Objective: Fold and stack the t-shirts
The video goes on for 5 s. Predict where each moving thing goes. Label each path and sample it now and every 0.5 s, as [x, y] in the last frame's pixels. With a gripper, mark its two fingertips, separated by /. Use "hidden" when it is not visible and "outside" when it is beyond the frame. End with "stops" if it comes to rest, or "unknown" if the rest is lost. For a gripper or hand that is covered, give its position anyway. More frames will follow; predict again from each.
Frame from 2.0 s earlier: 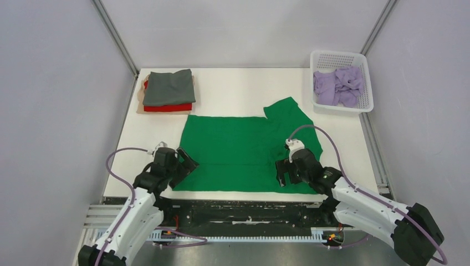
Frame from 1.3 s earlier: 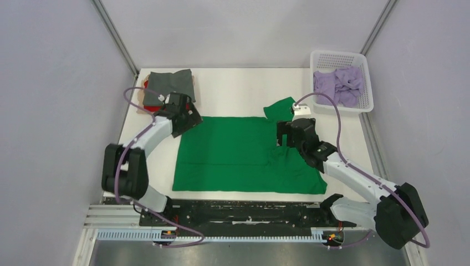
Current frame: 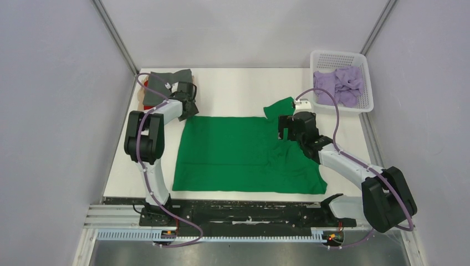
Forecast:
green t-shirt: [251, 152] [251, 152] [251, 152] [251, 152] [251, 152] [251, 153] [250, 156] [249, 163] [248, 165] stops
robot's left gripper: [185, 117]/[194, 113] [191, 119]/[192, 118] [192, 119]/[192, 119] [194, 119]/[194, 119] [194, 118]/[194, 118] [194, 119]/[194, 119] [191, 122]/[191, 122] [185, 131]/[185, 131] [182, 141]/[182, 141] [181, 153]/[181, 153] [170, 162]/[186, 153]
robot's right gripper: [280, 129]/[301, 127] [281, 128]/[301, 127] [278, 112]/[298, 111] [275, 91]/[290, 91] [280, 99]/[292, 100] [288, 105]/[289, 105] [296, 109]/[296, 109] [299, 125]/[299, 125] [300, 142]/[300, 142] [301, 165]/[303, 165] [289, 170]/[311, 169]

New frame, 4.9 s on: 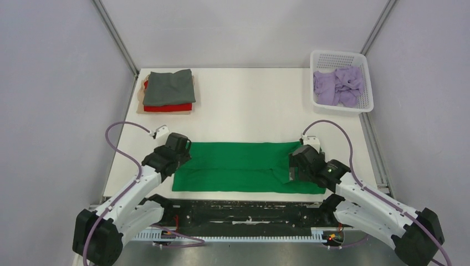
green t-shirt: [248, 168] [248, 168] [247, 164] [244, 150] [244, 137] [254, 137] [254, 137] [249, 137] stops
robot's left gripper: [173, 161]/[185, 154] [175, 153]/[193, 142] [191, 159]/[208, 151] [194, 165]/[209, 155] [221, 173]/[237, 166] [240, 178]/[257, 174] [242, 179]/[259, 176] [237, 177]/[255, 175] [214, 175]/[233, 173] [200, 183]/[219, 179] [200, 184]/[219, 179]
robot's right gripper: [292, 173]/[310, 173] [286, 154]/[308, 150] [287, 164]/[307, 164] [271, 120]/[289, 122] [250, 94]/[265, 91] [262, 94]/[276, 89] [253, 90]/[266, 86] [245, 89]/[257, 85] [253, 68]/[269, 59] [234, 107]/[247, 100] [241, 117]/[254, 109]

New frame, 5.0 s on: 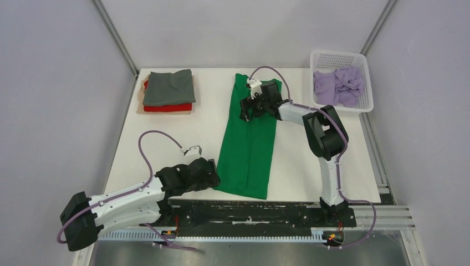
green t-shirt: [249, 137] [249, 137] [249, 137] [249, 137] [249, 137] [248, 140] [249, 136] [250, 129] [251, 122] stops
robot's left gripper: [200, 184]/[219, 179] [205, 184]/[223, 180] [214, 185]/[218, 184] [217, 185]/[217, 185] [217, 186]/[217, 186] [216, 187]/[216, 187] [217, 183]/[217, 183] [229, 142]/[229, 142] [234, 118]/[234, 118] [233, 114]/[233, 114] [226, 114]/[240, 111]
robot's right gripper: [241, 117]/[254, 109] [253, 126]/[269, 117] [264, 159]/[281, 149] [264, 195]/[271, 183] [264, 201]/[268, 191] [263, 198]/[263, 198] [258, 194]/[258, 193] [263, 157]/[264, 156] [269, 132]/[269, 131] [272, 127]/[272, 127] [267, 127]/[279, 124]

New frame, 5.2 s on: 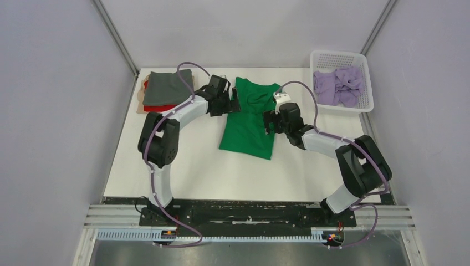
green t-shirt: [251, 119] [251, 119] [251, 119] [252, 119] [252, 119] [246, 131] [233, 144] [232, 141] [232, 138] stops
robot's left gripper: [223, 114]/[240, 110] [210, 138]/[228, 133] [216, 151]/[227, 147] [226, 148]/[226, 148] [226, 149]/[226, 149] [216, 149]/[216, 149] [204, 148]/[204, 148] [208, 129]/[208, 129] [215, 115]/[215, 115] [217, 111]/[224, 108] [223, 106]/[239, 101]
robot's right gripper: [265, 125]/[284, 120] [269, 142]/[287, 136] [265, 158]/[280, 152] [263, 162]/[276, 155] [264, 159]/[267, 156] [254, 172]/[255, 172] [250, 177]/[250, 176] [252, 148]/[252, 148] [256, 135]/[256, 135] [257, 128]/[259, 128] [252, 120]/[264, 117]

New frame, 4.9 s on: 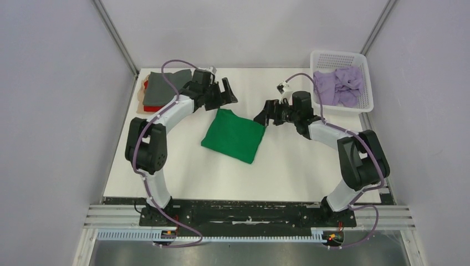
green t-shirt: [233, 137] [234, 140] [236, 143] [238, 145] [238, 145] [237, 141] [228, 121] [207, 93] [194, 81] [190, 78] [184, 77]
robot's left gripper: [221, 106]/[237, 101] [226, 119]/[240, 113] [221, 131]/[236, 124] [211, 127]/[228, 120] [206, 146]/[223, 140] [223, 143]/[223, 143] [213, 113]/[213, 113] [201, 86]/[201, 86] [189, 66]/[189, 66] [187, 61]/[187, 61] [170, 65]/[170, 65]
robot's right gripper: [254, 120]/[267, 116] [246, 131]/[257, 129] [247, 135]/[258, 130] [253, 132]/[266, 126] [262, 136]/[278, 130] [268, 135]/[284, 128] [272, 134]/[290, 127] [275, 132]/[294, 125] [276, 134]/[295, 128] [278, 135]/[297, 129] [280, 134]/[300, 129]

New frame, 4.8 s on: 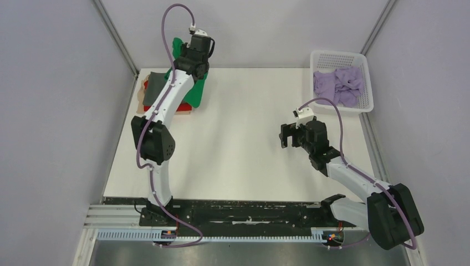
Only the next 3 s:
green t-shirt: [187, 76] [180, 80] [174, 83] [168, 84] [164, 86] stops
robot's left gripper: [179, 64]/[179, 64] [166, 69]/[166, 69] [159, 74]/[159, 74] [152, 78]/[152, 78] [136, 78]/[154, 79] [144, 73]/[164, 69] [190, 124]/[210, 121]
robot's right gripper: [280, 134]/[299, 129] [282, 134]/[302, 129] [285, 134]/[305, 130] [285, 135]/[305, 130] [285, 135]/[305, 131] [286, 134]/[306, 131] [292, 140]/[313, 139]

